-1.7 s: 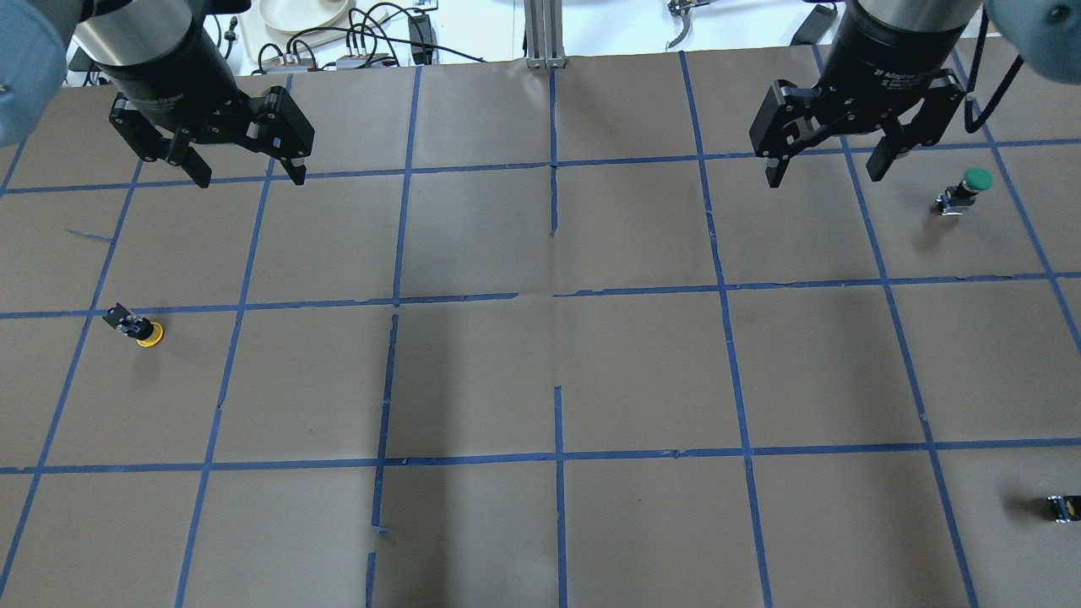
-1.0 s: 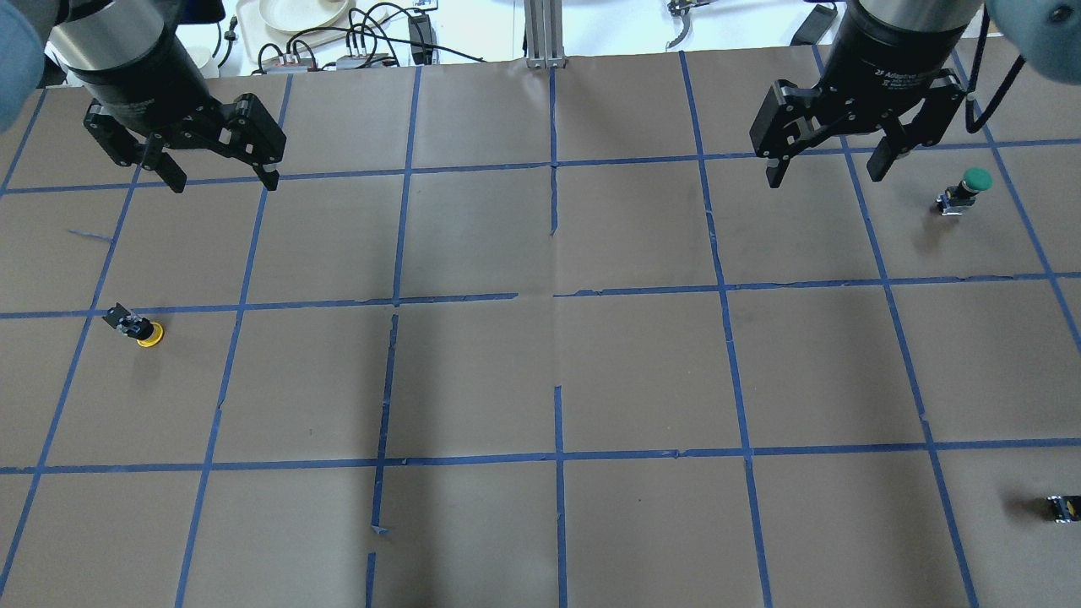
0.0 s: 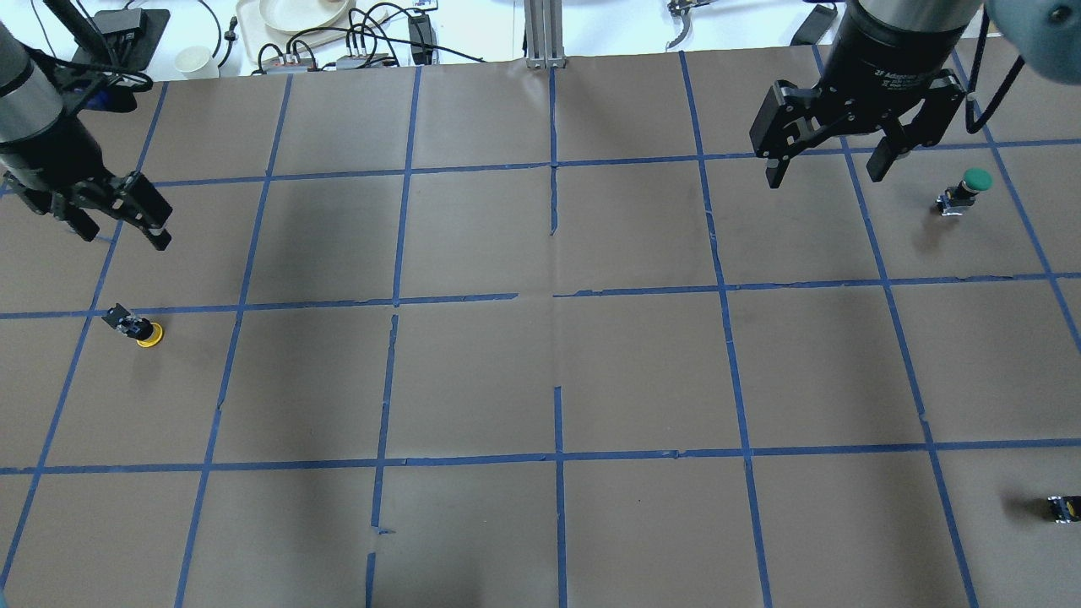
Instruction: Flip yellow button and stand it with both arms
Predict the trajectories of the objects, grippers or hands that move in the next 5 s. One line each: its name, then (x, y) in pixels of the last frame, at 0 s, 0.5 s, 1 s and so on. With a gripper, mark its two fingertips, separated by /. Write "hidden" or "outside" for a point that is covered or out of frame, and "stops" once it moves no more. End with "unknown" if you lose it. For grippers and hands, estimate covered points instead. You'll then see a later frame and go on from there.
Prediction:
yellow push button: (135, 326) (135, 326) (135, 326) (135, 326) (138, 321) (147, 304) (160, 287) (284, 242) (393, 218) (459, 199) (514, 182)
robot's left gripper: (97, 235)/(166, 243) (48, 273)/(103, 290) (68, 311)/(111, 337) (92, 311)/(131, 336) (107, 310)/(141, 332) (116, 312)/(134, 324) (141, 276)/(159, 289) (261, 232)/(282, 240) (373, 211)/(395, 211) (464, 180)/(482, 166) (530, 178)/(545, 157)
robot's right gripper: (775, 182)/(869, 176) (775, 182)/(868, 177) (775, 183)/(869, 177) (775, 183)/(868, 177) (776, 182)/(869, 176) (775, 182)/(869, 176) (775, 182)/(869, 176) (777, 177)/(871, 173) (814, 151)/(901, 172) (876, 135)/(951, 183) (893, 139)/(960, 196)

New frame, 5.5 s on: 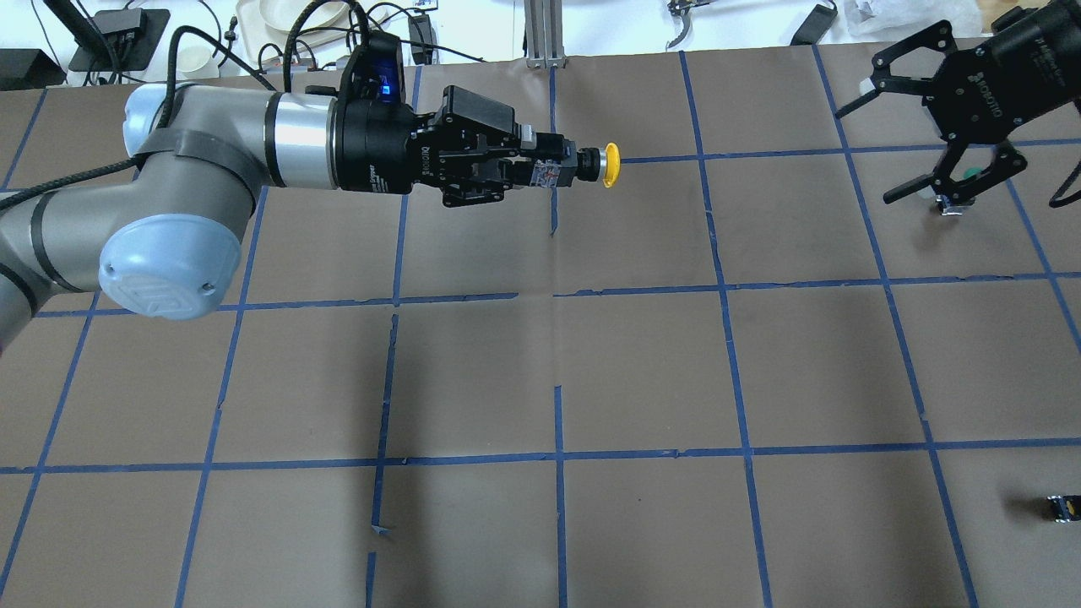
yellow push button: (573, 164) (577, 164) (579, 159) (579, 159) (579, 159) (579, 159) (579, 160) (606, 175) (662, 204) (720, 228) (785, 241)
robot's left gripper: (560, 175)/(568, 151) (566, 174)/(571, 148) (567, 171)/(571, 144) (567, 170)/(571, 144) (566, 170)/(570, 144) (567, 170)/(571, 144) (566, 171)/(571, 144) (547, 185)/(558, 130) (492, 220)/(520, 181) (400, 244)/(447, 221) (303, 274)/(367, 269)
robot's right gripper: (830, 115)/(871, 195) (691, 85)/(721, 170) (593, 87)/(624, 171) (579, 101)/(612, 184) (584, 111)/(620, 194) (583, 140)/(606, 193) (585, 150)/(601, 188) (591, 145)/(608, 183) (659, 189)/(688, 214) (722, 207)/(755, 215) (787, 227)/(817, 217)

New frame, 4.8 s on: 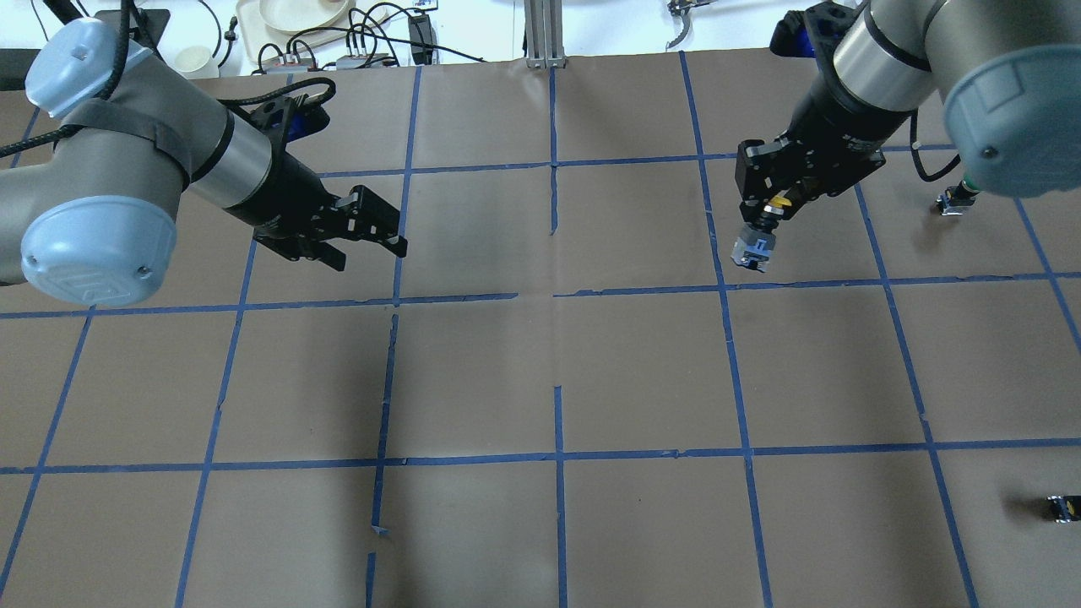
yellow push button: (760, 235) (829, 251) (927, 264) (1013, 291) (1037, 316) (1029, 330) (1022, 353) stops
robot's left gripper: (333, 267)/(392, 257) (267, 267)/(337, 272) (255, 194)/(333, 198) (235, 188)/(319, 188) (250, 206)/(334, 205) (240, 201)/(325, 202) (230, 197)/(316, 199) (227, 195)/(313, 198) (223, 194)/(310, 197) (220, 193)/(306, 195) (214, 191)/(301, 193)
robot's right gripper: (757, 219)/(790, 215) (845, 238)/(869, 220) (950, 266)/(964, 242) (1016, 303)/(1018, 275) (1034, 327)/(1028, 297) (1029, 342)/(1019, 312) (1029, 359)/(1016, 319) (1069, 360)/(1052, 295) (1065, 295)/(1058, 231) (1005, 224)/(1008, 164) (938, 170)/(956, 117)

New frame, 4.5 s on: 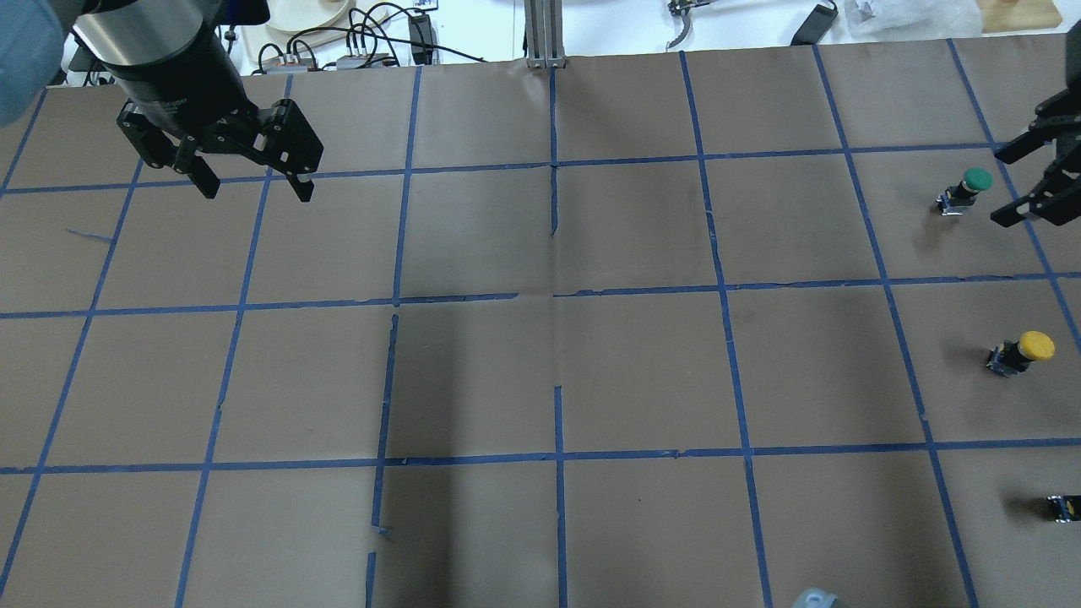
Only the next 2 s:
robot's right gripper: (1000, 219)/(1004, 160) (934, 167)/(952, 115) (841, 146)/(879, 106) (765, 151)/(833, 115) (744, 145)/(833, 127)

